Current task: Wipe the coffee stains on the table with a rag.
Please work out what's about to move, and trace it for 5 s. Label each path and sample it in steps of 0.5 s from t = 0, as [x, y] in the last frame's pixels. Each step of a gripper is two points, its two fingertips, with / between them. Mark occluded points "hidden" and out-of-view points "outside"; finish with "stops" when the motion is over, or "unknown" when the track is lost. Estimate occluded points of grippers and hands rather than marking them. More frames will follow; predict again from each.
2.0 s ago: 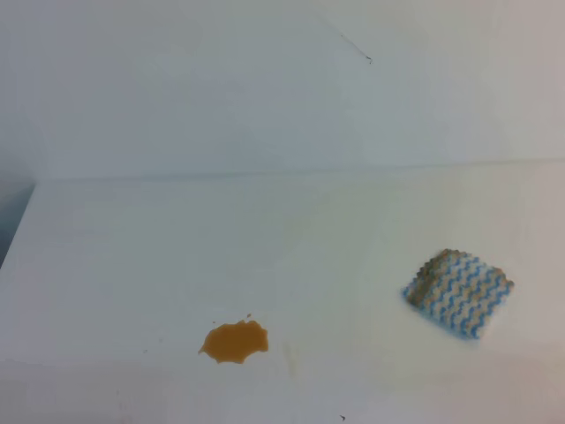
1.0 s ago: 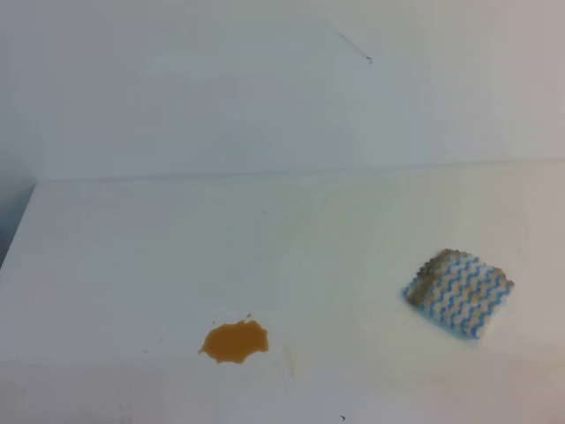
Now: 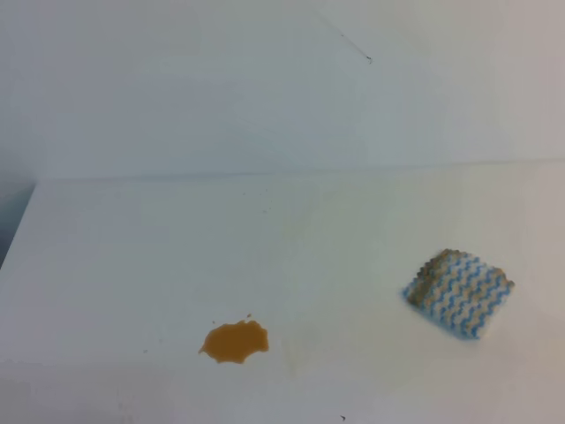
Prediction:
blue and white zigzag rag: [459, 292] [459, 292] [459, 292] [459, 292] [459, 292] [448, 292] [433, 291] [307, 305] [233, 325] [241, 364] [329, 312]
robot's right gripper: outside outside outside [536, 239]/[536, 239] [522, 260]/[523, 260] [493, 264]/[493, 264] [433, 298]/[433, 298] [318, 318]/[318, 318] [241, 342]/[241, 342] [249, 396]/[250, 395] [346, 328]/[347, 327]

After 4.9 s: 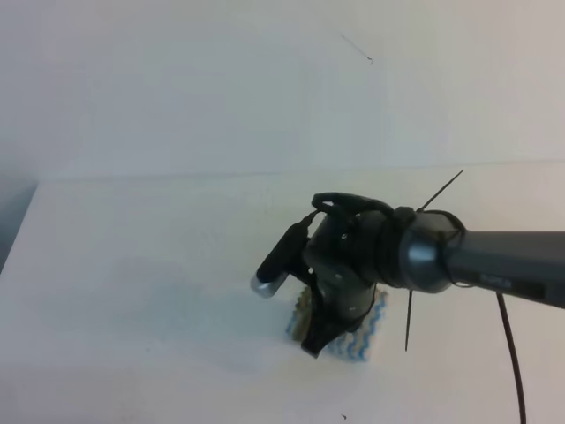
blue and white zigzag rag: [338, 320] [289, 301] [234, 363] [271, 381] [401, 354] [438, 356] [432, 349] [427, 339] [370, 300] [291, 338] [357, 360]
robot's right gripper: [336, 339]/[336, 338] [285, 314]/[285, 314] [185, 384]/[185, 384] [258, 400]/[258, 399] [423, 345]/[423, 344] [446, 325]/[446, 325] [418, 291]/[418, 290] [435, 309]/[435, 308] [386, 312]/[386, 311] [291, 335]/[291, 335] [350, 382]/[350, 382]

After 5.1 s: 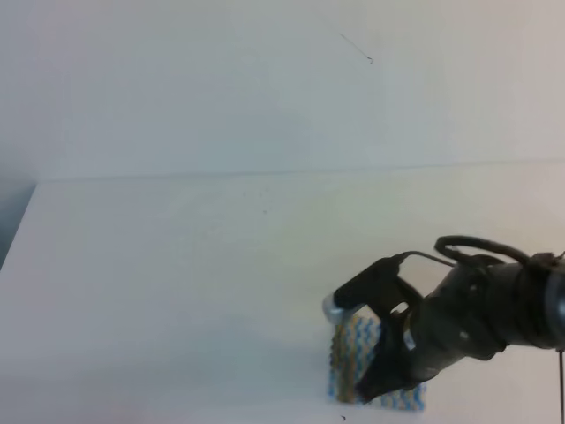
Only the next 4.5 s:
blue and white zigzag rag: [378, 363] [437, 314] stops
robot's right gripper: [375, 370]/[375, 370] [449, 288]/[449, 287] outside outside outside outside outside outside outside outside

